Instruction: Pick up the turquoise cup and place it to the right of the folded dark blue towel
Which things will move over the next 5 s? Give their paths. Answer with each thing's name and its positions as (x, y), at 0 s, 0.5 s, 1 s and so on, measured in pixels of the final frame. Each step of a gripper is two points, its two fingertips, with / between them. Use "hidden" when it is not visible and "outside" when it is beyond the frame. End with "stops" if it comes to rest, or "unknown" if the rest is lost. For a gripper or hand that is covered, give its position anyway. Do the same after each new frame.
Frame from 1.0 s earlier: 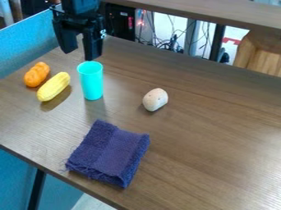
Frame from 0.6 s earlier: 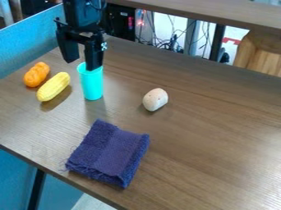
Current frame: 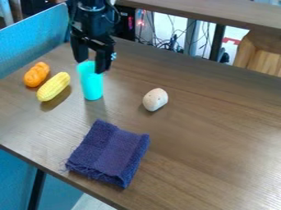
turquoise cup: (91, 81) (91, 81) (91, 83) (90, 84) (99, 76) (138, 72) (158, 95) (172, 124) (181, 142) (180, 144) (180, 146)
black robot gripper: (82, 61)/(101, 72) (91, 66)/(109, 75) (92, 71)/(105, 78) (94, 77)/(100, 80) (103, 69)/(107, 72) (140, 63)/(144, 66) (158, 89)/(162, 93) (173, 122)/(176, 126) (181, 143)/(184, 148) (179, 135)/(183, 145) (155, 88)/(167, 111)

